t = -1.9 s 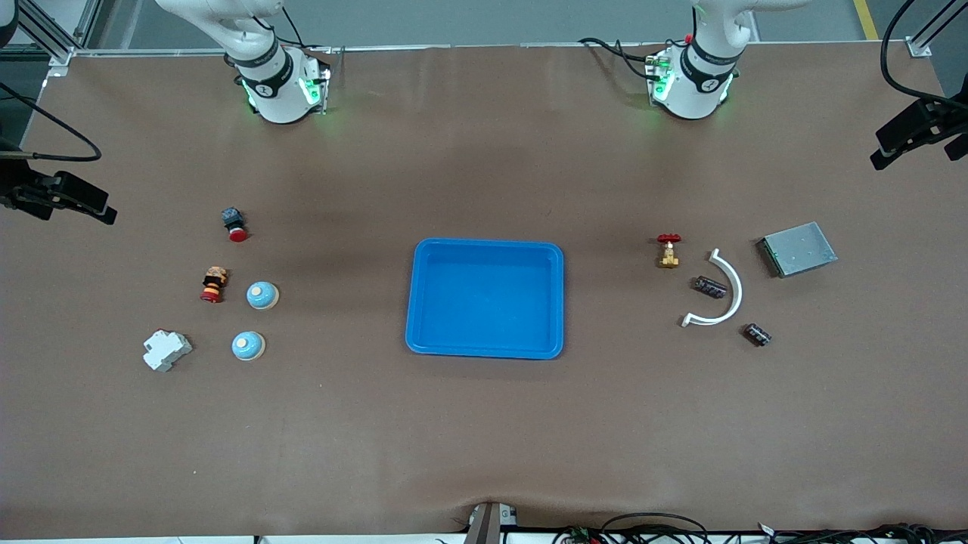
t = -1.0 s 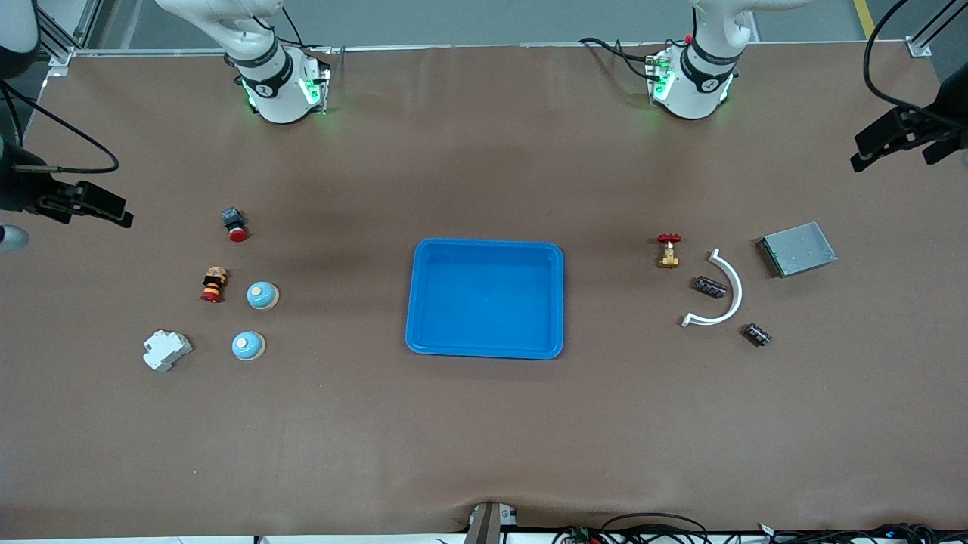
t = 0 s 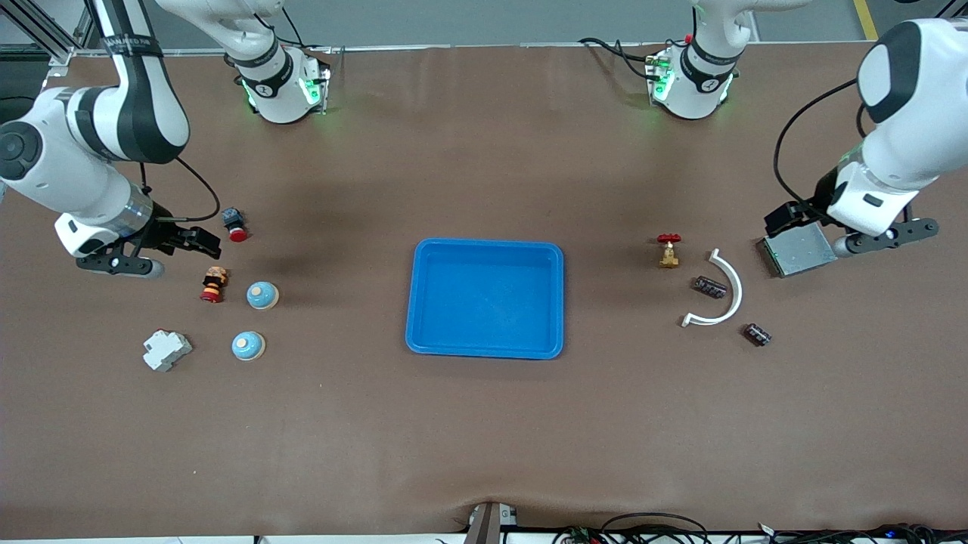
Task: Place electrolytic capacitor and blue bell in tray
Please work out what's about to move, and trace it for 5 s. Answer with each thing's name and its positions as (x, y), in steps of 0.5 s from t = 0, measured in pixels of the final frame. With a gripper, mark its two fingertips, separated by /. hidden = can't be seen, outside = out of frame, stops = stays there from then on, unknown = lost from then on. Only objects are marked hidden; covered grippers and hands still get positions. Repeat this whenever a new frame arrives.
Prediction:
blue bell: (262, 295) (262, 295) (262, 295) (262, 295) (262, 295) (270, 296) (288, 295) (346, 286) (400, 285) (426, 287) (437, 284)
black electrolytic capacitor: (709, 286) (709, 286) (709, 286) (709, 286) (709, 286) (709, 288) (709, 293) (692, 290) (633, 291) (580, 291) (562, 288)
robot's left gripper: (772, 234)/(820, 222) (725, 236)/(769, 218) (727, 256)/(754, 226) (712, 273)/(730, 240) (701, 289)/(717, 259) (701, 297)/(714, 272) (703, 296)/(708, 286) (698, 294)/(704, 283) (634, 289)/(640, 277) (551, 288)/(556, 276) (535, 278)/(538, 266)
robot's right gripper: (174, 251)/(216, 254) (202, 272)/(242, 275) (230, 287)/(268, 290) (242, 292)/(278, 295) (244, 292)/(280, 296) (252, 296)/(278, 298) (276, 289)/(303, 295) (338, 275)/(365, 287) (393, 275)/(417, 289) (421, 279)/(444, 294) (433, 275)/(454, 290)

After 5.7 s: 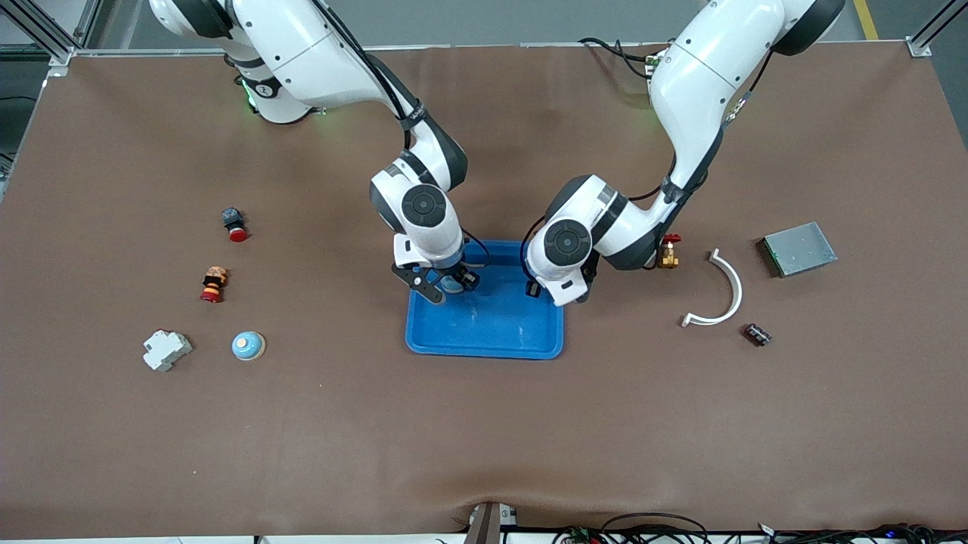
black electrolytic capacitor: (756, 334) (756, 334) (756, 334) (756, 334) (756, 334) (756, 334) (747, 335) (681, 326) (600, 313) (553, 310) (534, 314)
robot's left gripper: (532, 276)/(535, 264) (559, 310)/(568, 270) (694, 349)/(711, 310) (755, 341)/(780, 311) (754, 343)/(777, 318) (754, 336)/(764, 326) (744, 336)/(753, 325) (692, 325)/(700, 312) (597, 312)/(603, 298) (540, 313)/(544, 300) (530, 315)/(535, 302)
robot's right gripper: (445, 270)/(466, 285) (446, 271)/(467, 286) (437, 269)/(468, 290) (398, 282)/(435, 298) (310, 296)/(352, 304) (252, 306)/(295, 309) (217, 325)/(259, 324) (225, 336)/(265, 335) (223, 344)/(263, 342) stops

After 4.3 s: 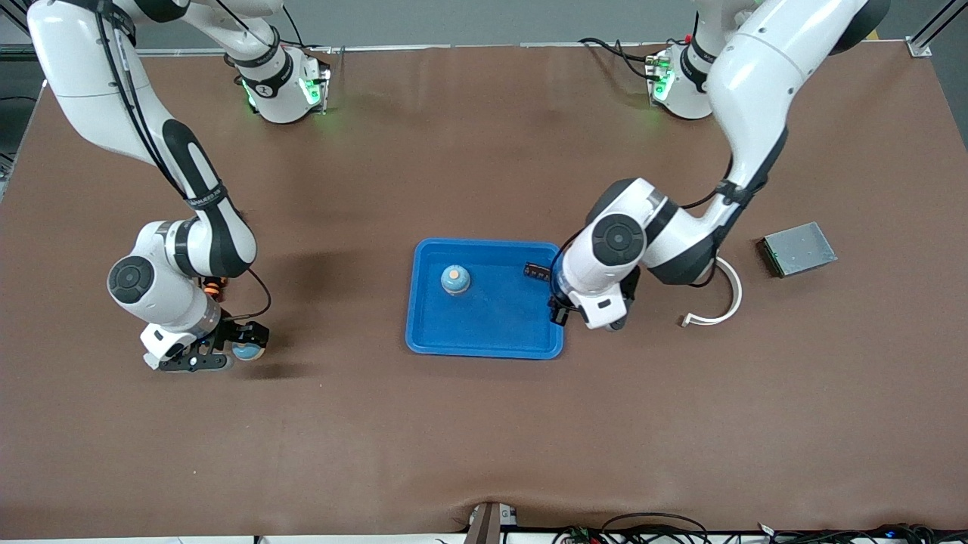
blue bell: (248, 346) (248, 346) (248, 346) (250, 347) (263, 347) (312, 341) (379, 327) (410, 322) (432, 320) (448, 319) (448, 319)
black electrolytic capacitor: (561, 308) (542, 313) stops
robot's left gripper: (554, 309)/(559, 296) (532, 313)/(537, 300) (529, 327)/(538, 300) (558, 352)/(576, 313) (641, 355)/(674, 320) (700, 330)/(741, 296) (747, 301)/(793, 270) (777, 242)/(834, 218) (818, 196)/(883, 184) (825, 179)/(892, 168) (838, 167)/(906, 155)
robot's right gripper: (223, 346)/(262, 344) (224, 349)/(264, 346) (226, 349)/(264, 346) (234, 351)/(261, 348) (248, 350)/(275, 348) (293, 342)/(319, 346) (371, 321)/(396, 331) (415, 309)/(438, 322) (435, 311)/(457, 325) (437, 312)/(459, 326) (429, 311)/(462, 330)

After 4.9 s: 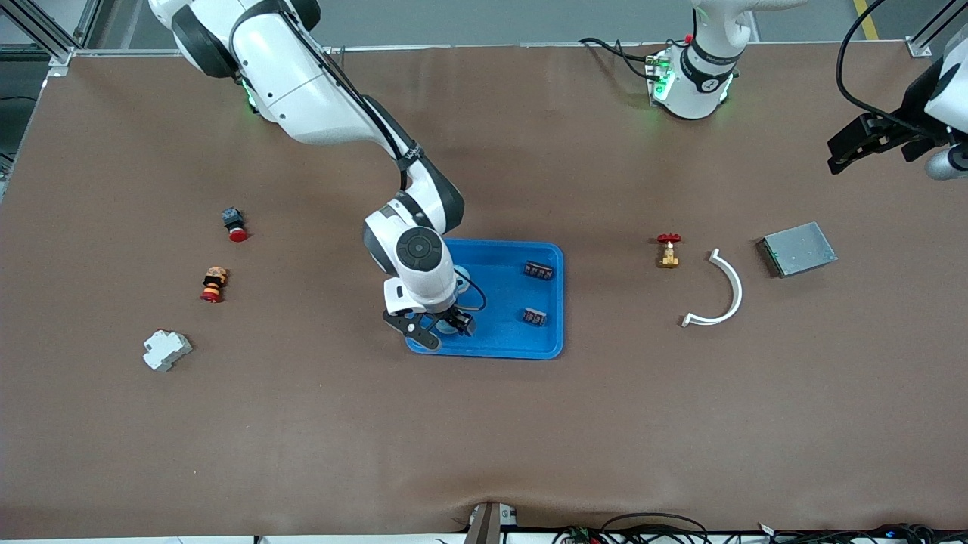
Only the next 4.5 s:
robot's left gripper: (833, 169)/(900, 158) (839, 163)/(907, 151) (836, 162)/(904, 151) (834, 169)/(901, 158) (829, 171)/(896, 159) (820, 170)/(884, 160) (816, 171)/(879, 162) (818, 171)/(883, 162) (831, 169)/(897, 159) (832, 167)/(899, 158)
robot's right gripper: (429, 310)/(462, 330) (422, 305)/(456, 325) (359, 321)/(401, 336) (264, 331)/(312, 336) (180, 324)/(230, 323) (120, 300)/(173, 301) (80, 260)/(136, 262) (48, 230)/(107, 234) (39, 218)/(100, 222) (28, 217)/(90, 222)

